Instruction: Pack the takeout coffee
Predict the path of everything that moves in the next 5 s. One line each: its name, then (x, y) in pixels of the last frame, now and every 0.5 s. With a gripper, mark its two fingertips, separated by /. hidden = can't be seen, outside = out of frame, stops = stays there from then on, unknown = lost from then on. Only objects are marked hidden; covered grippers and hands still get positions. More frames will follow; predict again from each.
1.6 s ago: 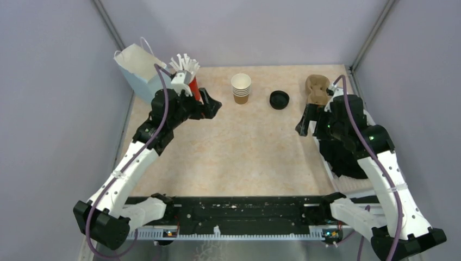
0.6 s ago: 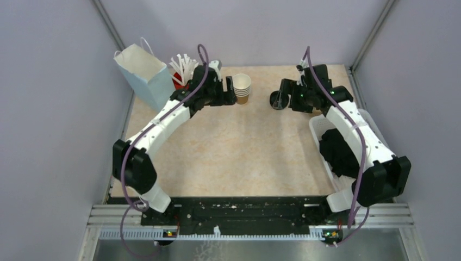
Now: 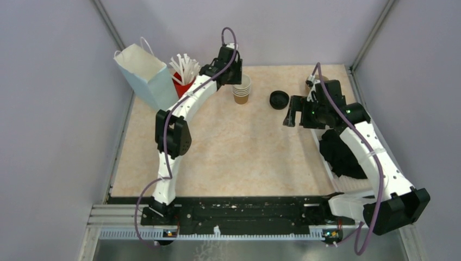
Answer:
brown paper cup: (241, 84) (242, 84) (242, 84) (243, 85) (243, 86) (242, 85) (241, 84) (239, 81) (237, 76) (236, 73) (236, 86)
robot's left gripper: (229, 79)/(239, 80) (232, 81)/(236, 81) (232, 82)/(234, 82) (233, 82)/(234, 82) (233, 79)/(233, 79) (225, 83)/(225, 83) (231, 78)/(231, 78) (229, 82)/(229, 82) (228, 76)/(228, 76) (227, 74)/(227, 74) (220, 74)/(220, 74)

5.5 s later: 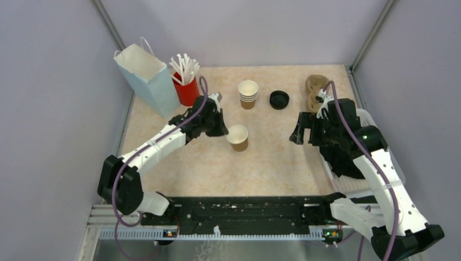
brown paper cup: (238, 138) (238, 148) stops
robot's left gripper: (227, 131)/(227, 131) (231, 142)/(231, 142) (225, 137)/(236, 138) (215, 132)/(230, 137) (211, 134)/(227, 138) stops
robot's right gripper: (291, 138)/(311, 139) (292, 144)/(312, 148) (284, 123)/(296, 127) (288, 99)/(295, 101) (290, 97)/(294, 98) (287, 97)/(290, 98) (288, 98)/(289, 98) (289, 95)/(289, 95) (290, 96)/(291, 96) stops

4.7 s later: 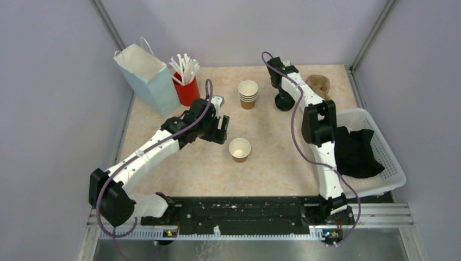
robot's right gripper: (294, 97)/(294, 97) (294, 96)/(294, 96) (291, 98)/(291, 98) (295, 95)/(295, 95) (290, 96)/(290, 96) (291, 103)/(292, 103) (274, 92)/(283, 92) (270, 96)/(275, 97) (270, 100)/(273, 101) stops

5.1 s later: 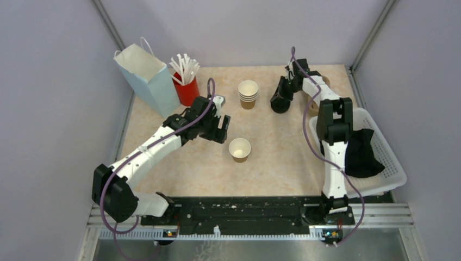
black cup lid: (280, 102) (279, 102) (279, 102) (274, 95) (264, 92) (256, 97) (248, 103) stops
robot's left gripper: (209, 132)/(226, 137) (208, 131)/(226, 137) (208, 131)/(226, 137) (211, 123)/(229, 127) (228, 105)/(239, 96) (236, 107)/(240, 95) (237, 107)/(242, 95) (237, 107)/(242, 95) (238, 107)/(244, 95) stops
robot's right gripper: (271, 101)/(272, 102) (271, 100)/(272, 100) (272, 96)/(273, 97) (275, 86)/(275, 87) (262, 90)/(262, 90) (258, 93)/(258, 93) (254, 96)/(254, 96) (251, 96)/(251, 97) stops

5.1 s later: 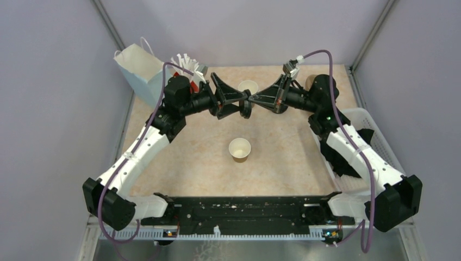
black cup lid: (246, 104) (244, 108) (241, 114) (243, 142) (239, 146) stops
robot's left gripper: (241, 107)/(247, 95) (240, 107)/(246, 96) (234, 113)/(245, 107) (234, 135)/(251, 138) (231, 138)/(248, 144) (232, 139)/(248, 146) stops
robot's right gripper: (248, 98)/(249, 98) (248, 98)/(249, 101) (277, 103)/(285, 109) (291, 124)/(304, 127) (291, 126)/(304, 129) stops

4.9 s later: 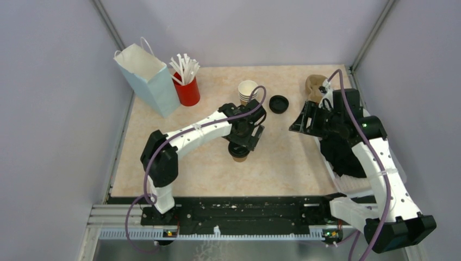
robot's left gripper: (231, 141)/(249, 149) (230, 134)/(250, 140) (213, 149)/(223, 144) (219, 151)/(226, 146) (220, 150)/(228, 146) (221, 151)/(229, 146) (222, 151)/(229, 147) (222, 151)/(229, 147) (219, 142)/(228, 138) (220, 140)/(233, 135) (226, 139)/(237, 134)
robot's right gripper: (290, 128)/(303, 131) (278, 136)/(289, 139) (258, 143)/(260, 145) (253, 145)/(255, 147) (251, 145)/(254, 147) (250, 145)/(252, 147) (250, 146)/(252, 147) (250, 146)/(253, 148) (249, 138)/(253, 141) (245, 138)/(255, 143) (237, 147)/(246, 153)

